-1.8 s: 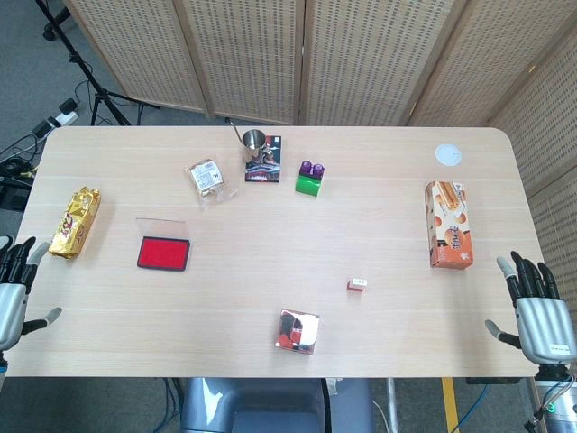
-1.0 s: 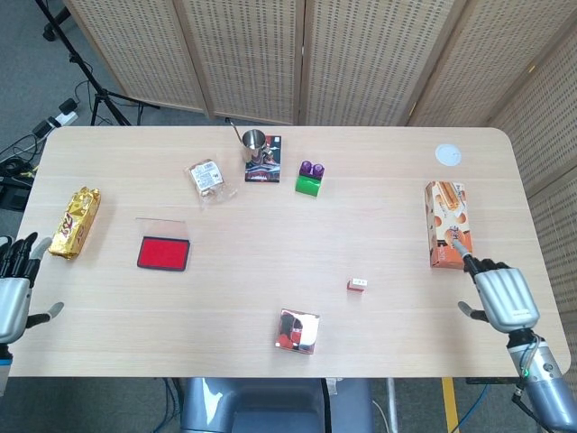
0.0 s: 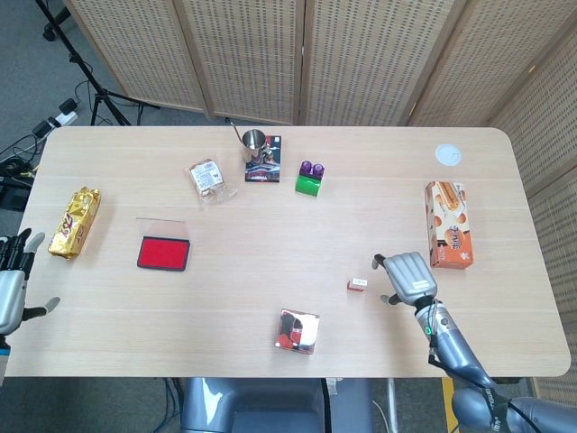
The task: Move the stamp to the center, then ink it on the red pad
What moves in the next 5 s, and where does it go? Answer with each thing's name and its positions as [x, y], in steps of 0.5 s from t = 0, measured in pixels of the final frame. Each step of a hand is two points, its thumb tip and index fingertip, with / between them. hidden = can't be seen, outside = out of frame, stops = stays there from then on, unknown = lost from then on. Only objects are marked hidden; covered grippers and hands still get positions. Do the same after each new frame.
small white and red stamp: [357, 285] [357, 285] [357, 285] [351, 284] [329, 277] [290, 277] [271, 279] [268, 275] [266, 276] stops
right robot hand: [381, 298]/[374, 267] [372, 296]/[367, 270] [365, 293]/[362, 273] [359, 288]/[356, 276] [336, 280]/[333, 271] [296, 281]/[292, 272] [276, 283]/[271, 273] [273, 279]/[269, 270] [272, 281]/[268, 271] stops

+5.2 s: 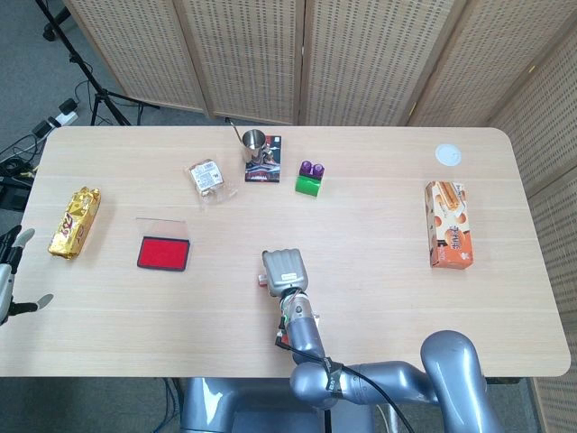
left robot hand: [51, 295]/[33, 230] [53, 297]/[36, 231] [60, 296]/[45, 229] [86, 290]/[87, 222] [170, 291]/[196, 226] [228, 262]/[251, 199] [249, 281]/[264, 226] [258, 291]/[267, 253] [265, 291]/[271, 262] [264, 290]/[269, 266] [265, 288]/[269, 270]
right robot hand: [271, 286]/[266, 269] [293, 276]/[281, 240] [360, 265]/[346, 205] [453, 280]/[463, 216] [477, 300]/[502, 237] [487, 294]/[518, 232] [481, 298]/[508, 235] [479, 300]/[505, 236] stops

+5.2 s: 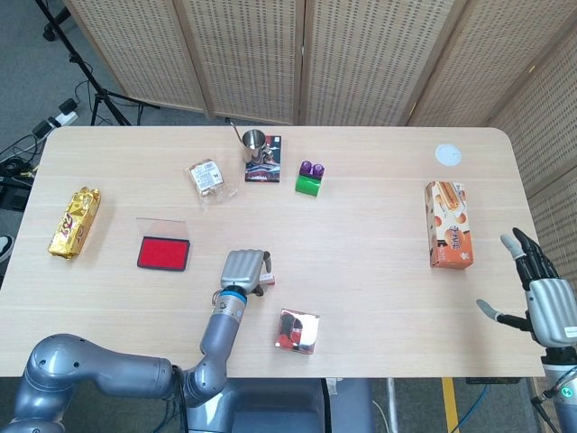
small white and red stamp: [266, 280] [266, 280] [266, 278] [245, 264] [191, 245] [152, 244] stops
left robot hand: [265, 288]/[269, 271] [265, 282]/[268, 272] [265, 281]/[268, 271] [243, 267]/[247, 257] [189, 248]/[192, 239] [150, 246]/[153, 237] stops

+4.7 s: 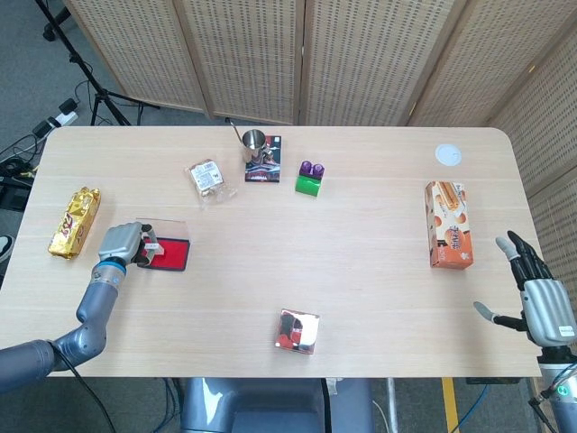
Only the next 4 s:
small white and red stamp: [154, 249] [153, 244] [164, 246] [188, 249] [197, 251] [199, 253] stops
left robot hand: [152, 252]/[155, 243] [151, 246]/[154, 237] [161, 248]/[165, 239] [184, 251]/[188, 242] [193, 253]/[197, 244] [196, 254]/[199, 244] [197, 256]/[200, 243] [195, 257]/[199, 238] [190, 253]/[197, 213]

